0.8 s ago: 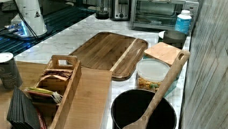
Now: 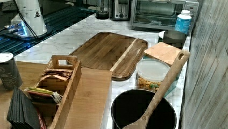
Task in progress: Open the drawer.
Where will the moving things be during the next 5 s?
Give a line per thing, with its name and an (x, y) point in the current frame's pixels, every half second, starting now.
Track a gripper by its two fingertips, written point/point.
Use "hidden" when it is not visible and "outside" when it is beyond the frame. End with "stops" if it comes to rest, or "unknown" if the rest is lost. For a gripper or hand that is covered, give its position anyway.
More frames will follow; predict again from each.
black robot gripper: outside outside (94, 26)/(102, 18) (84, 38)/(93, 31) (74, 50)/(83, 43) (64, 62)/(74, 56) (59, 67)/(71, 61) (56, 70)/(69, 65) (55, 74)/(69, 69) (55, 72)/(69, 67) (55, 69)/(69, 65)

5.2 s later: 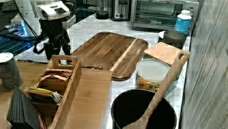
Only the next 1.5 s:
wooden drawer: (49, 89) (54, 78) (60, 67) (64, 58)
black robot gripper: (55, 68)/(69, 64) (62, 60)/(75, 55) (69, 51)/(81, 46) (75, 44)/(86, 39)

